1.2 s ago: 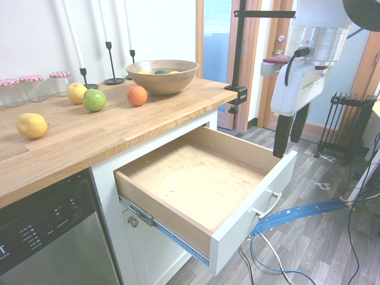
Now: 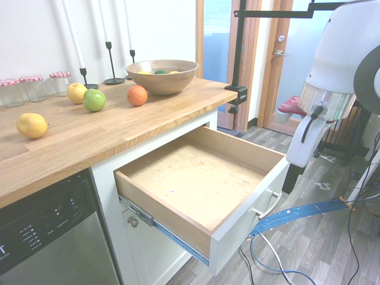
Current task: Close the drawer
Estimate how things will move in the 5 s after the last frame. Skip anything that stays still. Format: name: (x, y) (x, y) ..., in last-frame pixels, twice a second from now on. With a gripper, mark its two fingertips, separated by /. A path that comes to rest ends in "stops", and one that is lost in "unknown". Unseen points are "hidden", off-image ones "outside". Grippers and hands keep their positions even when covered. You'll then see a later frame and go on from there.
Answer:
white-fronted wooden drawer: (203, 189) (203, 189) (203, 189) (203, 189) (203, 189) (203, 189) (203, 189) (198, 186) (192, 183) (180, 178) (170, 172)
gripper: (298, 171)/(288, 188) (300, 200)/(291, 218) (304, 212)/(296, 230) (302, 212)/(293, 230) (298, 209)/(289, 227) (293, 214)/(288, 225) (290, 218)/(288, 221) (280, 214)/(280, 214) (263, 207)/(263, 207) (247, 195)/(247, 195) (231, 191)/(231, 191)

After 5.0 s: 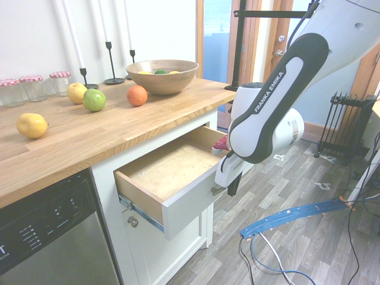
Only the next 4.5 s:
white-fronted wooden drawer: (170, 172) (164, 169) (158, 166) (153, 163) (150, 161) (146, 159) stops
gripper: (231, 191)/(231, 191) (218, 184)/(218, 184) (209, 176)/(209, 176) (201, 170)/(201, 170) (194, 167)/(194, 167) (191, 164)/(191, 164) (190, 165)/(190, 165) (191, 166)/(191, 166) (210, 175)/(208, 176) (248, 175)/(241, 180)

